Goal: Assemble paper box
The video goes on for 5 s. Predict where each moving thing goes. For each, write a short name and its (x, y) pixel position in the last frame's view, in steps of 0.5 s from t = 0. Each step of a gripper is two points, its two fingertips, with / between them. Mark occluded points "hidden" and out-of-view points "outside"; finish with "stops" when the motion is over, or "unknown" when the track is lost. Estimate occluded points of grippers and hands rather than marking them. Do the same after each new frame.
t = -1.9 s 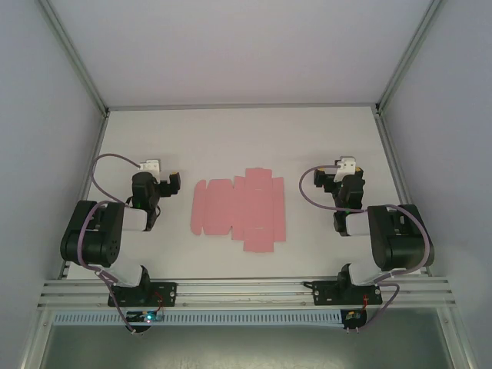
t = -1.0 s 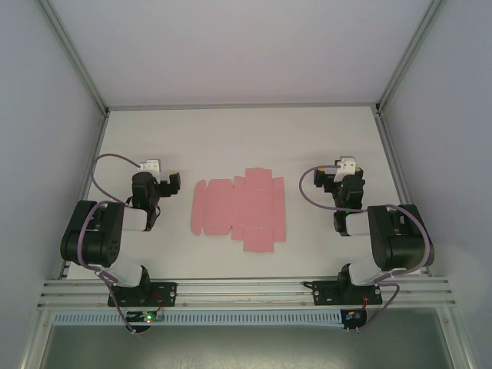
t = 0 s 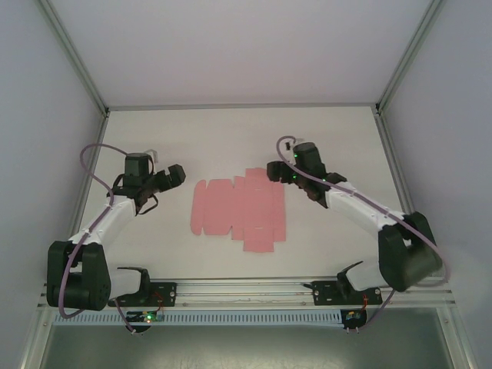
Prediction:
pink paper box: (240, 208) (240, 207) (241, 205) (243, 199) (246, 179) (251, 153) (254, 143) (254, 142) (251, 142) (249, 161) (250, 176)
robot's left gripper: (157, 178)/(180, 170) (184, 202)/(204, 193) (196, 205)/(215, 195) (211, 190)/(218, 185) (219, 173)/(219, 173) (225, 148)/(225, 149) (219, 147)/(219, 147) (218, 148)/(218, 149) (217, 149)/(217, 150) (201, 154)/(215, 157) (171, 166)/(196, 163)
robot's right gripper: (271, 165)/(291, 164) (260, 189)/(274, 190) (261, 188)/(275, 189) (261, 185)/(274, 186) (274, 166)/(290, 168) (298, 157)/(307, 158) (297, 151)/(302, 148) (296, 144)/(301, 141) (297, 142)/(297, 142) (291, 149)/(291, 149) (282, 179)/(282, 179)

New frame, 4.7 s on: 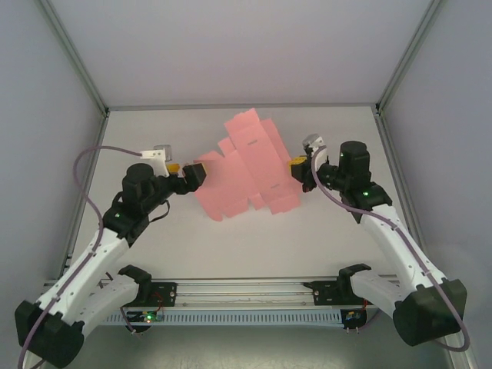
pink paper box: (249, 169) (251, 180) (254, 191) (256, 202) (255, 203) (252, 202) (249, 201) (250, 196) (245, 200) stops
robot's left gripper: (179, 163)/(201, 162) (174, 168)/(199, 165) (175, 170)/(199, 165) (189, 171)/(212, 167) (204, 175)/(225, 174) (214, 176)/(235, 180) (215, 172)/(236, 171) (203, 172)/(224, 170) (214, 177)/(226, 175) (222, 175)/(227, 174) (233, 176)/(233, 176)
robot's right gripper: (287, 163)/(287, 163) (274, 175)/(274, 175) (262, 169)/(262, 169) (262, 178)/(263, 177) (265, 177)/(265, 177) (262, 180)/(262, 179) (263, 180)/(263, 180) (266, 173)/(266, 173) (267, 178)/(267, 177) (269, 175)/(269, 175) (269, 172)/(270, 171)

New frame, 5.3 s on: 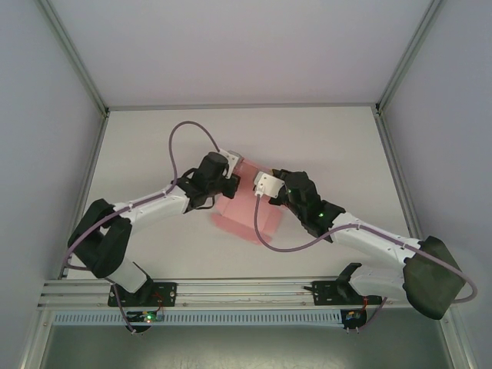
robot's left gripper: (238, 176)/(239, 176) (244, 185)/(244, 185) (228, 176)/(244, 184) (181, 159)/(208, 157) (173, 162)/(196, 154) (194, 162)/(214, 158) (207, 173)/(223, 173) (217, 177)/(229, 180) (219, 186)/(229, 190) (225, 180)/(235, 185) (226, 176)/(237, 181)
robot's right gripper: (268, 173)/(268, 173) (263, 175)/(263, 175) (265, 178)/(265, 178) (258, 177)/(258, 177) (250, 179)/(250, 178) (251, 179)/(251, 179) (252, 181)/(252, 180) stops

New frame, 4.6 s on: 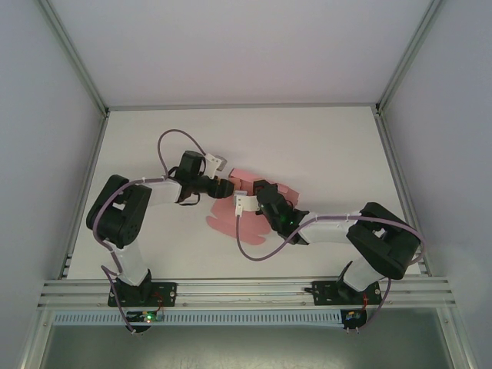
robot's left gripper: (225, 180)/(235, 185) (226, 176)/(236, 181) (234, 168)/(243, 173) (229, 171)/(239, 176) (229, 175)/(234, 178) (230, 174)/(235, 175) (224, 177)/(238, 182) (224, 177)/(234, 181) (233, 178)/(234, 178) (228, 176)/(232, 177) (228, 179)/(236, 181)

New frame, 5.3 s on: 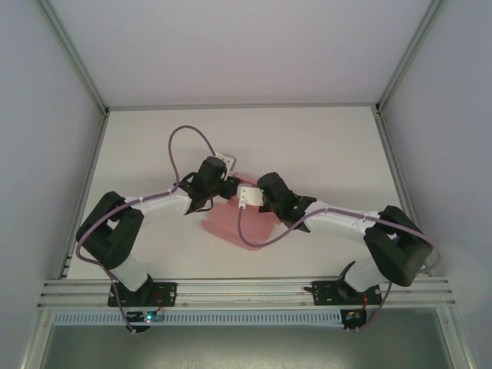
pink paper box: (245, 210) (245, 211) (241, 209) (239, 205) (238, 201) (237, 200) (237, 198) (238, 194) stops
robot's left gripper: (226, 175)/(237, 178) (230, 180)/(236, 182) (232, 181)/(232, 181) (221, 172)/(221, 172) (219, 169)/(219, 169) (218, 168)/(219, 169) (221, 168)/(221, 168) (219, 165)/(220, 165) stops
robot's right gripper: (258, 185)/(258, 185) (258, 185)/(258, 185) (261, 190)/(265, 177) (295, 156)/(324, 140) (282, 166)/(306, 151) (270, 177)/(290, 161) (260, 171)/(279, 152) (262, 161)/(287, 148) (280, 181)/(306, 166) (279, 199)/(300, 182) (274, 192)/(295, 176)

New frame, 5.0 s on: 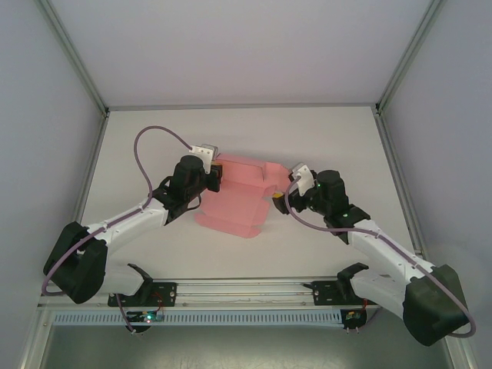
pink paper box: (238, 194) (238, 194) (238, 191) (237, 190) (236, 189) (235, 189) (232, 191) (231, 189) (231, 188) (241, 183) (248, 179)
robot's right gripper: (275, 193)/(296, 176) (267, 181)/(289, 168) (262, 177)/(287, 165) (269, 171)/(296, 160) (295, 171)/(323, 161) (290, 172)/(305, 166) (265, 182)/(274, 172) (254, 178)/(262, 168) (248, 174)/(257, 166) (259, 157)/(259, 157) (270, 152)/(270, 152)

